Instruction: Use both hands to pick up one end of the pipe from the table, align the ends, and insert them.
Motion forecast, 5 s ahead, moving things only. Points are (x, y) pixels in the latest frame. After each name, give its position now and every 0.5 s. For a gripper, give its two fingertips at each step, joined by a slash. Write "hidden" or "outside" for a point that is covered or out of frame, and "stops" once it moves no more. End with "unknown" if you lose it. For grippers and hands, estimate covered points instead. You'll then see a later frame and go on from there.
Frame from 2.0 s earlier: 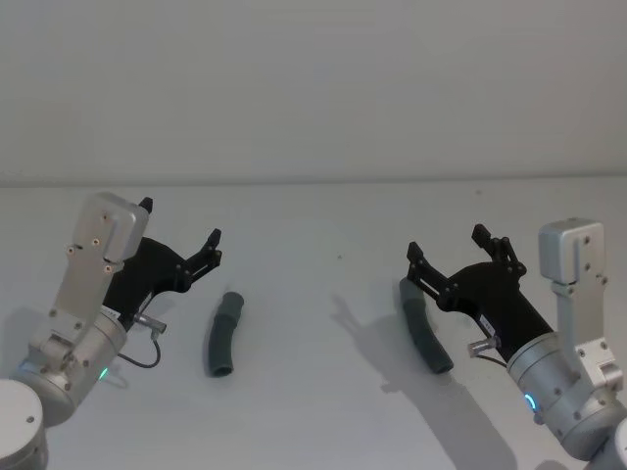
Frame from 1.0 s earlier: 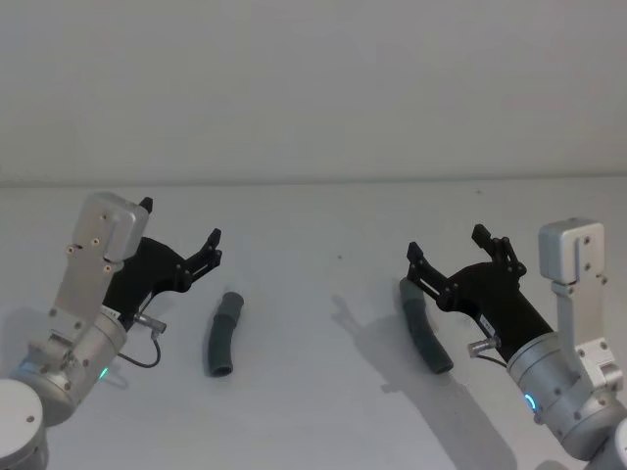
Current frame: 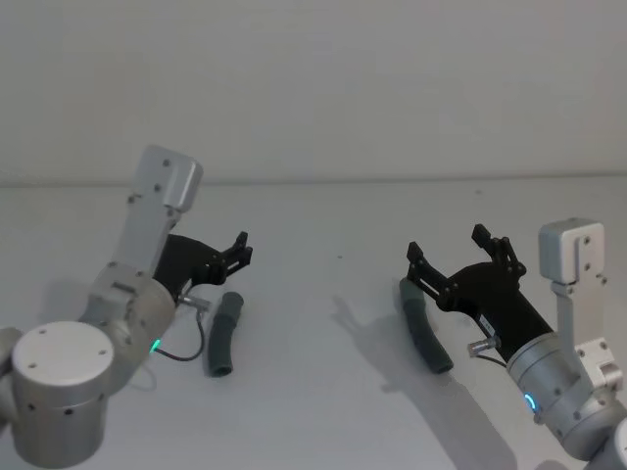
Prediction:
gray hose with white connector: (223, 329) (223, 329) (223, 329) (223, 329) (223, 329) (223, 329) (226, 330) (234, 330) (228, 316) (227, 275) (227, 253)
robot's left gripper: (177, 212)/(242, 236) (179, 250)/(245, 272) (171, 280)/(237, 302) (177, 290)/(242, 311) (188, 296)/(252, 314) (197, 307)/(260, 324) (210, 317)/(255, 328) (225, 331)/(245, 336) (219, 322)/(238, 328) (219, 267)/(238, 276) (222, 242)/(239, 255)

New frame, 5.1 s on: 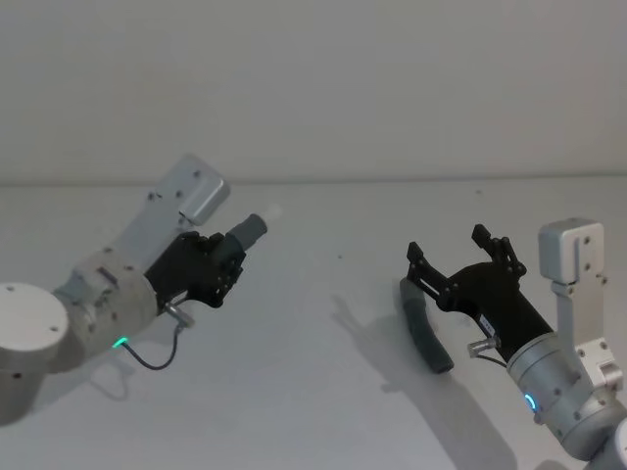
gray hose with white connector: (227, 250) (218, 255) (203, 269) (188, 286) (181, 295) (180, 299) stops
robot's left gripper: (223, 240)/(239, 254) (220, 242)/(232, 259) (207, 257)/(214, 277) (190, 279)/(191, 300) (185, 289)/(186, 310) stops
robot's right gripper: (412, 246)/(476, 227) (412, 246)/(476, 227) (412, 246)/(476, 227) (412, 246)/(476, 227) (412, 246)/(476, 227) (410, 243)/(474, 222) (410, 261)/(474, 238) (404, 300)/(471, 283) (388, 320)/(454, 301) (387, 321)/(450, 304) (395, 323)/(455, 308)

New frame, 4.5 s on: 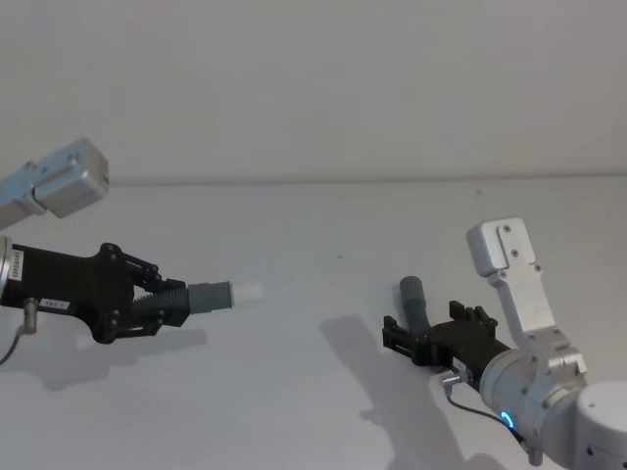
gray hose with socket end: (420, 327) (420, 327) (420, 327) (420, 327) (420, 327) (426, 324) (424, 310) (415, 280) (405, 250) (390, 237) (382, 242)
robot's right gripper: (387, 321)/(450, 304) (395, 323)/(455, 308) (400, 327)/(458, 311) (397, 331)/(453, 313) (403, 332)/(448, 317) (417, 327)/(436, 321) (417, 316)/(431, 311) (410, 286)/(423, 279) (399, 259)/(411, 249) (387, 248)/(398, 233) (381, 254)/(388, 236)

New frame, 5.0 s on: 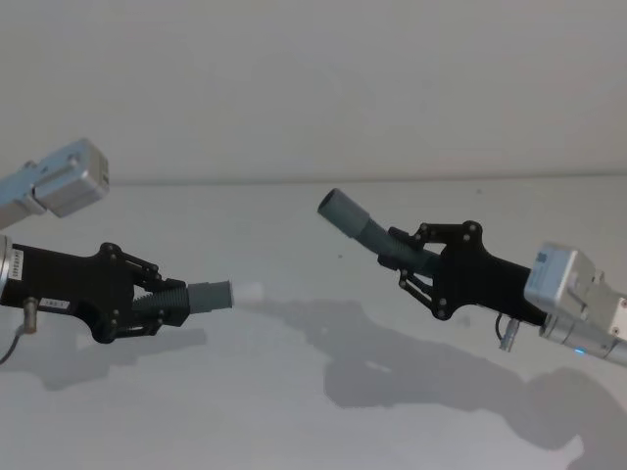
gray hose with socket end: (382, 242) (378, 263) (374, 284) (369, 305) (364, 281) (360, 283) (349, 288) (338, 289) (334, 288) (332, 286) (329, 286)
robot's right gripper: (381, 254)/(388, 236) (383, 281)/(386, 260) (388, 317)/(386, 298) (377, 308)/(373, 291) (371, 286)/(368, 269) (367, 288)/(364, 271) (357, 293)/(353, 276) (345, 294)/(341, 277) (340, 293)/(337, 276) stops

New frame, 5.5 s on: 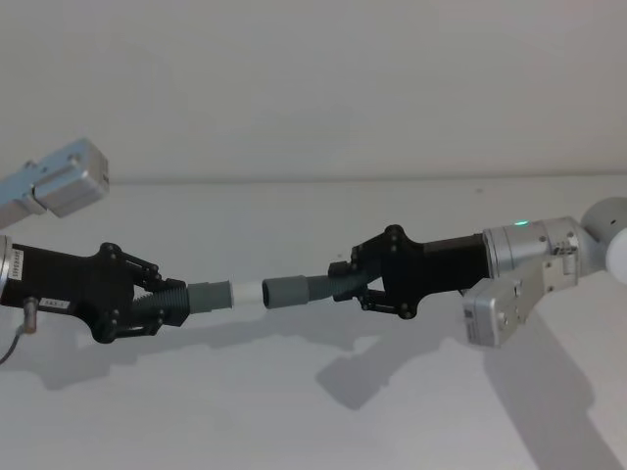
gray hose with socket end: (326, 286) (323, 283) (322, 279) (320, 275) (319, 271) (320, 270) (324, 272) (328, 274) (327, 277) (325, 279) (322, 281)
robot's right gripper: (333, 291)/(330, 275) (329, 289)/(326, 272) (325, 287)/(322, 270) (322, 281)/(319, 264) (323, 276)/(321, 259) (326, 276)/(323, 259) (330, 276)/(327, 259) (335, 280)/(332, 263) (336, 283)/(333, 267) (333, 285)/(330, 268) (328, 286)/(325, 269)

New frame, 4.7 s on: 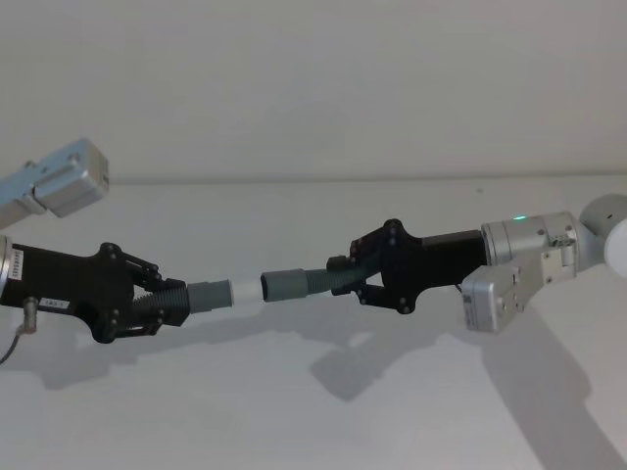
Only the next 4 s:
gray hose with socket end: (324, 280) (321, 282) (318, 285) (317, 288) (318, 291) (319, 294) (315, 292) (309, 288) (308, 287)
robot's right gripper: (331, 286)/(328, 269) (326, 287)/(323, 270) (324, 290)/(320, 273) (324, 293)/(320, 276) (324, 297)/(319, 280) (325, 301)/(321, 285) (323, 298)/(318, 282) (317, 294)/(312, 277) (315, 292)/(311, 275)

